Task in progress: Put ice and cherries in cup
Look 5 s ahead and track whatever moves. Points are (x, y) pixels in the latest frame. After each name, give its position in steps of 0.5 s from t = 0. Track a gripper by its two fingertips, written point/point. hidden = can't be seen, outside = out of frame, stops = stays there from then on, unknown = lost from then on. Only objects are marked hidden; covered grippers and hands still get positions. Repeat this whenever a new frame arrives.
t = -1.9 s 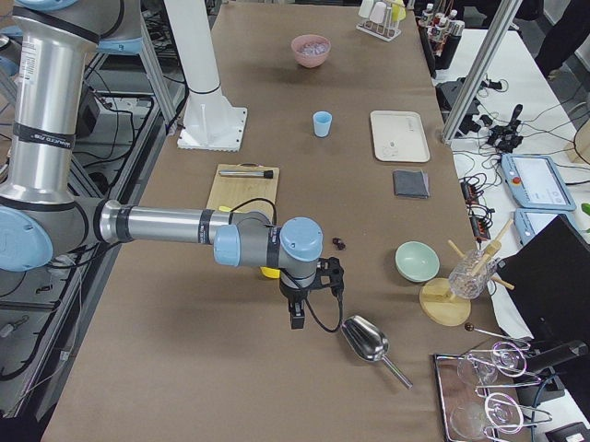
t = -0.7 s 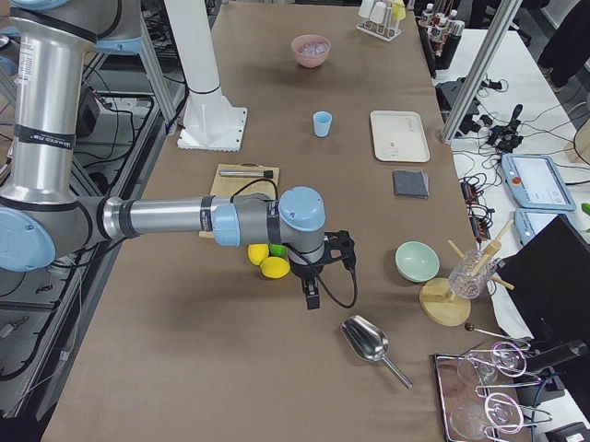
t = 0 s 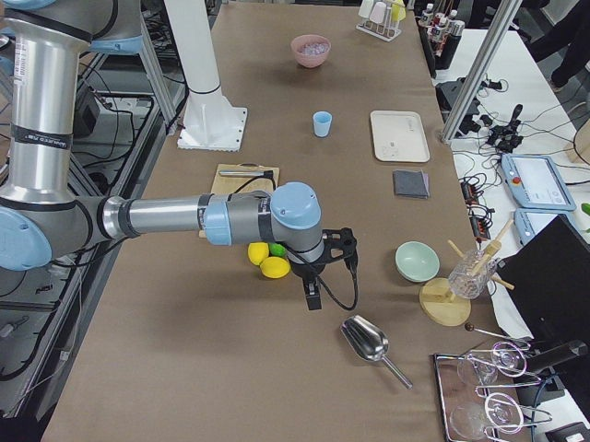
clear ice cube: (315, 50) (315, 50) (315, 50) (315, 50) (315, 50) (315, 50) (317, 50) (322, 49) (328, 48) (328, 74) (327, 96)
robot's left gripper: outside outside (330, 30)/(324, 35) (319, 44)/(313, 51) (318, 49)/(314, 53) (320, 51)/(316, 55) (320, 52)/(316, 55) (318, 50)/(316, 52) (327, 50)/(326, 51) (332, 73)/(331, 73) (324, 100)/(324, 101)
robot's right gripper: (312, 272)/(316, 305) (318, 261)/(319, 295) stops

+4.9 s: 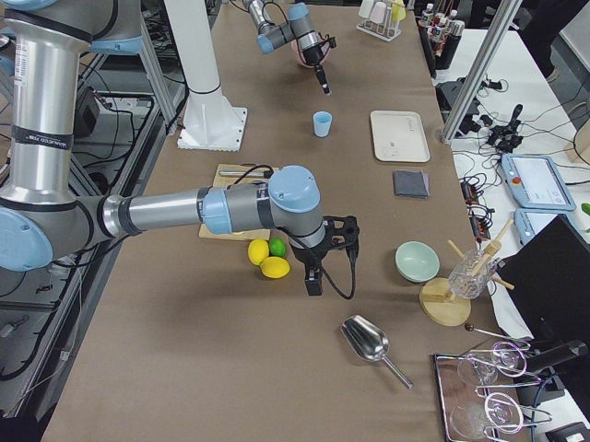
clear ice cube: (328, 94) (325, 102) (322, 109) hidden hidden hidden hidden hidden hidden hidden hidden
robot's left gripper: (327, 96)/(327, 96) (323, 107)/(323, 108) (321, 111)/(321, 112) (319, 103)/(319, 107) (316, 73)/(313, 79) (314, 43)/(307, 50) (309, 43)/(301, 50) (311, 43)/(300, 51) (317, 40)/(304, 47) stops

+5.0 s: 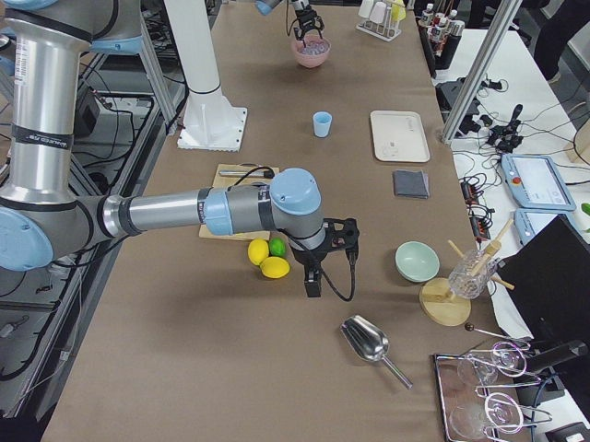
clear ice cube: (311, 49) (309, 48) (308, 47) (311, 49) (311, 49) (311, 47) (311, 45) (313, 43) (316, 42) (322, 61) (326, 79)
robot's left gripper: (320, 42)/(305, 50) (315, 43)/(300, 50) (314, 47)/(299, 53) (317, 52)/(303, 58) (316, 55)/(305, 59) (316, 55)/(307, 58) (316, 51)/(307, 54) (315, 45)/(306, 48) (318, 46)/(311, 48) (329, 56)/(325, 56) (326, 88)/(324, 88)

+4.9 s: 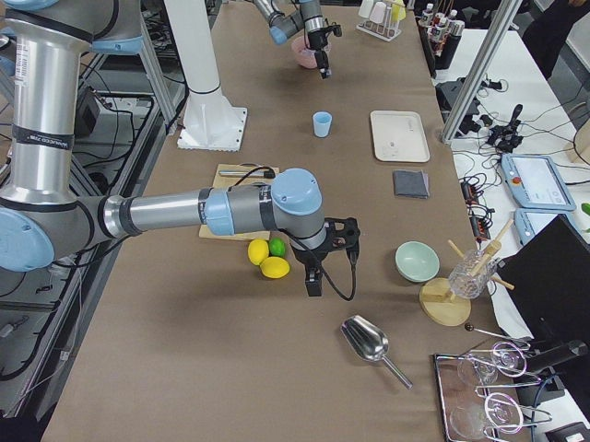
clear ice cube: (326, 75) (326, 91) (325, 107) (324, 111) (324, 114) hidden hidden hidden hidden hidden hidden
robot's left gripper: (327, 80)/(325, 80) (327, 104)/(326, 104) (326, 111)/(325, 111) (325, 112)/(325, 113) (325, 112)/(324, 113) (326, 107)/(324, 108) (327, 71)/(323, 79) (336, 29)/(331, 38) (344, 3)/(338, 12) stops
robot's right gripper: (318, 258)/(318, 291) (318, 258)/(319, 291) (318, 258)/(319, 291) (318, 258)/(319, 291) (318, 258)/(319, 291) (321, 256)/(321, 288) (339, 230)/(336, 261) (352, 201)/(347, 225) (347, 205)/(346, 226) (351, 222)/(350, 244) (349, 228)/(345, 241)

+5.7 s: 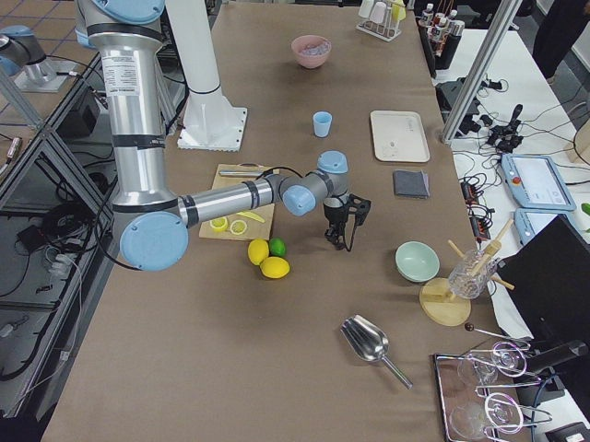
pair of dark cherries: (338, 243) (342, 238) (345, 232) (349, 222) (352, 178) (343, 142) (330, 125) (322, 116) stops
robot's left gripper: (346, 0)/(340, 10) (346, 0)/(340, 9) (346, 0)/(340, 9) (346, 0)/(340, 10) (346, 0)/(340, 10) (347, 0)/(340, 9) outside/(340, 8) outside/(341, 8) outside/(341, 7) outside/(337, 0) outside
robot's right gripper: (342, 236)/(337, 246) (341, 236)/(337, 242) (339, 238)/(339, 239) (349, 217)/(349, 217) (355, 175)/(355, 175) (340, 129)/(340, 129) (325, 111)/(325, 111) (322, 110)/(321, 110) (321, 102)/(316, 114) (331, 112)/(325, 127) (357, 140)/(356, 158)

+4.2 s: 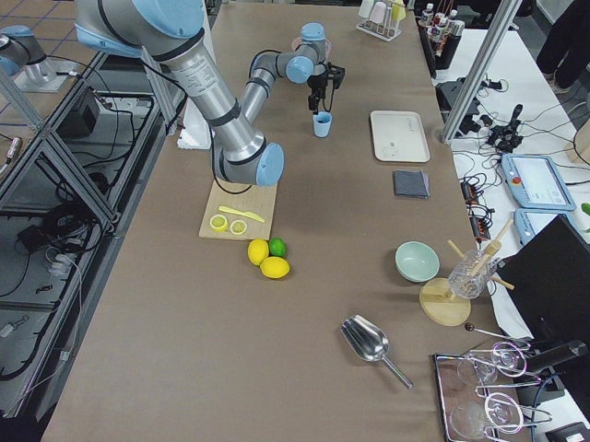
robot's left gripper: outside/(341, 4) outside outside outside outside outside outside outside/(323, 6) stops
robot's right gripper: (323, 102)/(316, 116) (339, 119)/(334, 136) (363, 152)/(363, 171) (359, 213)/(364, 236) (334, 272)/(341, 301) (312, 290)/(313, 323) (309, 290)/(308, 324) (307, 290)/(306, 324) (308, 286)/(308, 320) (310, 283)/(310, 317) (313, 279)/(314, 312)

